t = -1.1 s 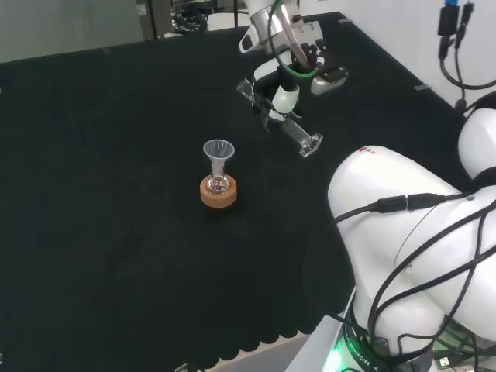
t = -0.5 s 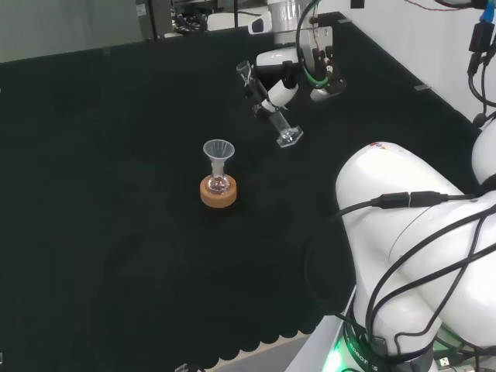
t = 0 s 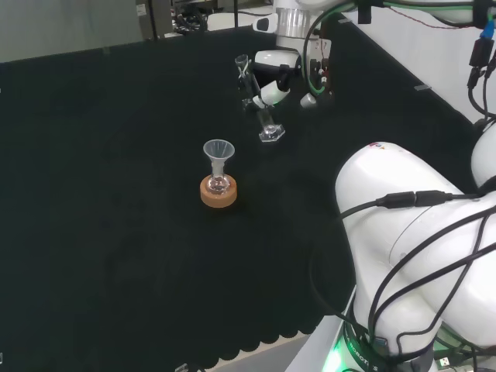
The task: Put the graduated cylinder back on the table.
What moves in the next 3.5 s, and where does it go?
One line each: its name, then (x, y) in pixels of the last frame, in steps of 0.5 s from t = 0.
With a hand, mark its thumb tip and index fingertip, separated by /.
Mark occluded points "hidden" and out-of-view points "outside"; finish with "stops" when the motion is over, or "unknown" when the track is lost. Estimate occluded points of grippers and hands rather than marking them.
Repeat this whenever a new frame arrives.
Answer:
clear graduated cylinder: (257, 98) (250, 95) (246, 96) (245, 101) stops
five-fingered robot hand: (246, 106)/(241, 85) (238, 102)/(236, 84) (235, 104)/(234, 86) (235, 108)/(234, 91) (237, 109)/(233, 94) (238, 110)/(231, 97) (237, 107)/(230, 92) (237, 102)/(230, 82)

